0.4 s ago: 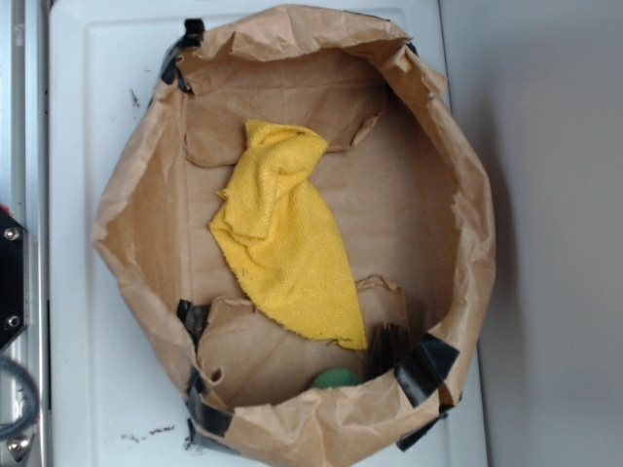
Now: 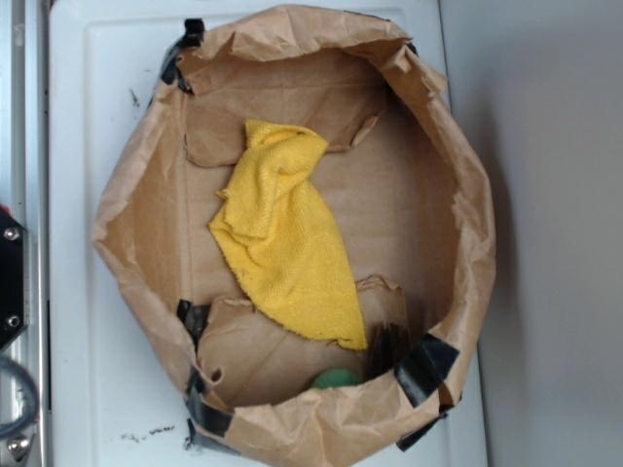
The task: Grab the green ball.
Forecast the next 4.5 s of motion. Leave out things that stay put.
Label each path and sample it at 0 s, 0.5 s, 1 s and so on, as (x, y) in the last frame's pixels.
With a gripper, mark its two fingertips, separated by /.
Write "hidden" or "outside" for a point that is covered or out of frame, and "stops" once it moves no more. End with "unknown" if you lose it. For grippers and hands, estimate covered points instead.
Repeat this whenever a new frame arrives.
green ball: (337, 393) (337, 393) (337, 393) (337, 393) (337, 393) (337, 393) (337, 393) hidden hidden (323, 373)
black robot gripper: outside outside (261, 297)/(284, 161) (273, 275)/(343, 175) (263, 276)/(351, 209) (270, 300)/(362, 258) (276, 381)/(366, 347) (290, 403)/(366, 373) (292, 391)/(358, 366) (295, 378)/(351, 359)

